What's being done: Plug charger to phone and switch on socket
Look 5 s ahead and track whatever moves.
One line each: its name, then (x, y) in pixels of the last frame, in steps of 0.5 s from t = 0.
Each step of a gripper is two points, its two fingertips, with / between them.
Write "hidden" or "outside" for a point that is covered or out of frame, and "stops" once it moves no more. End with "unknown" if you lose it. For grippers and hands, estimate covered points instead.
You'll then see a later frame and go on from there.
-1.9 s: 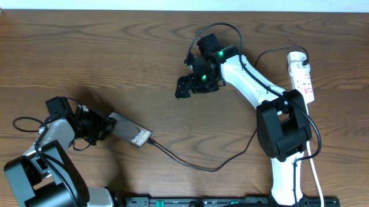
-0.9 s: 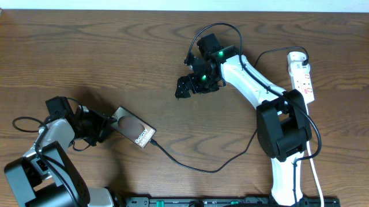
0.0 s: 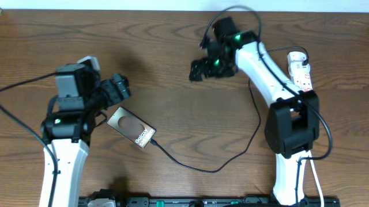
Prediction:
robot's left gripper: (103, 89)/(128, 79) (128, 78)/(153, 72) (130, 78)/(156, 72) (130, 78)/(156, 72) (130, 78)/(156, 73) stops
robot's right gripper: (192, 78)/(214, 75) (256, 21)/(289, 22) (338, 33)/outside (310, 56)/(332, 61) (294, 65)/(315, 70) (294, 64)/(316, 70) (292, 63)/(314, 68) (287, 67)/(309, 73) (286, 67)/(308, 73) (284, 68)/(305, 74) (284, 69)/(305, 74)

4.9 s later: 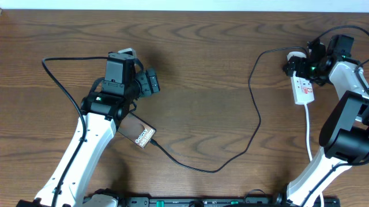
robot's right gripper: (284, 69)/(305, 74) (284, 68)/(306, 73) (284, 68)/(306, 74) (284, 69)/(306, 75) (283, 69)/(306, 75) (283, 68)/(305, 75) (283, 68)/(305, 75) (283, 68)/(304, 75) (283, 69)/(304, 75) (283, 68)/(304, 75) (288, 61)/(311, 72)

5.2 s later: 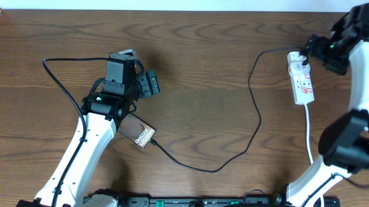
robot's left gripper: (130, 82)/(155, 77) (130, 82)/(155, 77) (129, 86)/(154, 81) (108, 91)/(134, 86) (90, 115)/(114, 107) (89, 122)/(114, 114) stops
robot's right gripper: (305, 52)/(331, 66) (326, 44)/(352, 66) (326, 44)/(352, 67) (326, 44)/(352, 67) (326, 44)/(352, 67) (326, 44)/(352, 67) (326, 45)/(352, 67) (326, 45)/(352, 67) (326, 39)/(351, 60) (265, 50)/(295, 53) (272, 92)/(304, 93)

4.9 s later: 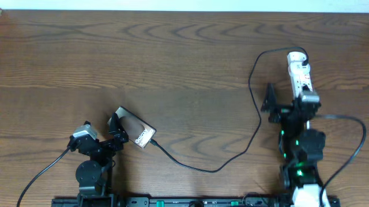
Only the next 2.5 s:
robot's right gripper: (270, 86)/(303, 87) (269, 109)/(301, 112) (271, 116)/(303, 119) stops

